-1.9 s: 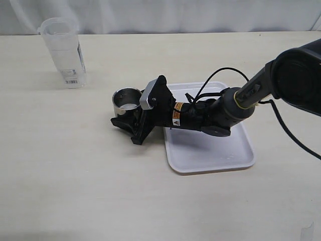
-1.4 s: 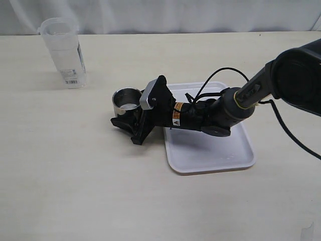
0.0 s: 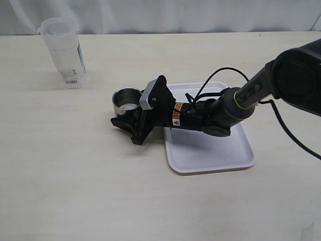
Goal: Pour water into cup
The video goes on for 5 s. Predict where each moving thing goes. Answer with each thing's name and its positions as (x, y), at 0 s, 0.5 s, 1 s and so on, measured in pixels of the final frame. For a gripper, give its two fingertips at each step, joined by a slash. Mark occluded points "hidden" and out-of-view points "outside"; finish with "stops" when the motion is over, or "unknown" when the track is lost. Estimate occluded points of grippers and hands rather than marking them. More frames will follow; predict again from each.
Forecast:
stainless steel cup: (128, 107) (128, 107) (128, 107) (128, 107) (128, 107) (128, 107) (128, 107) (128, 107) (129, 107) (130, 105) (130, 94)
robot's right gripper: (110, 120)/(123, 99) (110, 120)/(123, 99) (110, 120)/(123, 99) (110, 120)/(123, 99) (110, 120)/(123, 99) (110, 120)/(123, 99) (110, 120)/(123, 99) (110, 120)/(123, 99) (110, 120)/(123, 99) (112, 115)/(126, 96) (111, 105)/(126, 85)

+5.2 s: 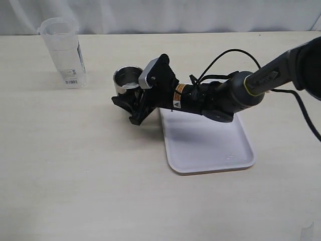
stainless steel cup: (130, 88) (155, 78) (189, 86) (190, 93) stops
robot's right gripper: (111, 98)/(127, 77) (137, 87)/(152, 69) (171, 94)/(185, 76) (171, 101)/(186, 84) (168, 103)/(189, 80) (169, 74)/(191, 54) (209, 7)/(211, 6) outside outside stops

